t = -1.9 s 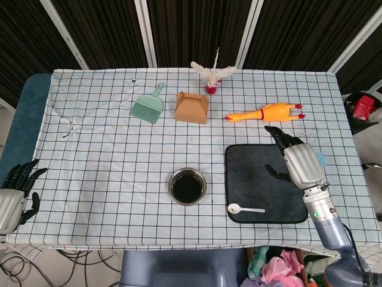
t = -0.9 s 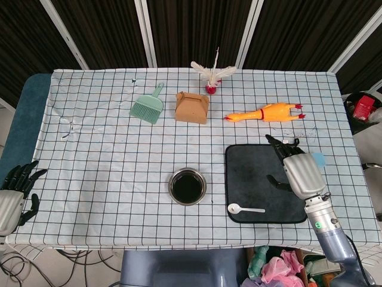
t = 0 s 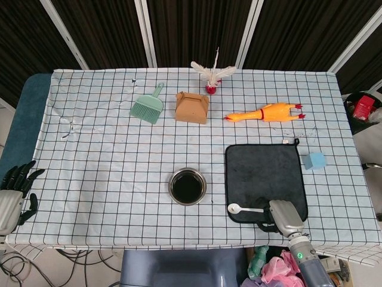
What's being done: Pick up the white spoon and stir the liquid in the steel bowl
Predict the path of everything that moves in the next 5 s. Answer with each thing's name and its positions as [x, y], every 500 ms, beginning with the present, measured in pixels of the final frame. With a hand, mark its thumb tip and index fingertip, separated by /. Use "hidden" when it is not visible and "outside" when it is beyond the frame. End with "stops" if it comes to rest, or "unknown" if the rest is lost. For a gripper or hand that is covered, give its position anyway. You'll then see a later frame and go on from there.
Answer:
white plastic spoon: [244, 209] [244, 209] [244, 209] [244, 209] [244, 209] [243, 208] [242, 206] [245, 203] [260, 179] [244, 157] [223, 155]
right robot hand: [258, 224]/[256, 204] [260, 216]/[258, 205] [262, 215]/[260, 206] [262, 214]/[261, 206] [262, 214]/[261, 207] [262, 213]/[261, 207] [261, 213]/[261, 206] [264, 209]/[263, 202] [279, 182]/[279, 175] [263, 158]/[260, 150] [238, 155]/[234, 149]

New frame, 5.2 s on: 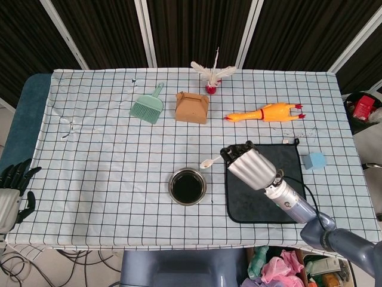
white plastic spoon: [214, 160] [201, 171] [194, 178] [190, 183] [189, 184] [189, 184] [191, 182] [195, 179] [201, 182] [201, 191] [194, 192]
right robot hand: [226, 160]/[222, 154] [211, 170]/[206, 166] [202, 178]/[197, 174] [196, 183]/[192, 179] [196, 184]/[191, 180] [195, 183]/[190, 179] [196, 181]/[191, 177] [200, 180]/[196, 175] [207, 182]/[202, 178] [208, 191]/[203, 187] [200, 192]/[195, 188]

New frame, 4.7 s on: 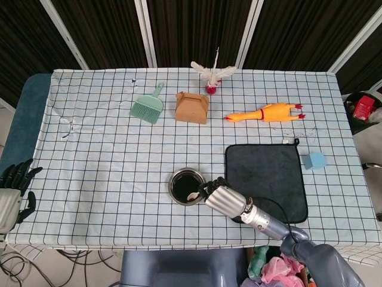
white plastic spoon: [198, 194] [191, 191] [188, 188] [192, 181] [197, 179] [199, 186] [194, 191] [187, 190] [188, 182] [193, 180] [190, 182]
right robot hand: [205, 194]/[200, 190] [198, 190]/[192, 186] [194, 187]/[189, 183] [197, 181]/[192, 176] [202, 179]/[198, 175] [206, 185]/[202, 181] [201, 193]/[196, 189] [193, 192]/[188, 188] [194, 184]/[189, 179] [200, 182]/[195, 177] [198, 185]/[193, 181]

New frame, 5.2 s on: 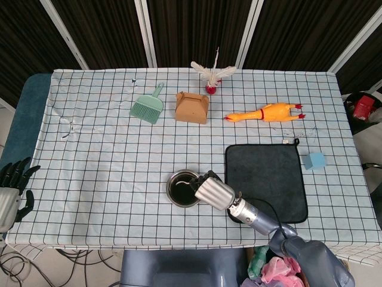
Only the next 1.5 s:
right robot hand: [196, 186]/[192, 182] [195, 182]/[186, 174] [203, 175]/[192, 157] [263, 169]/[258, 136]

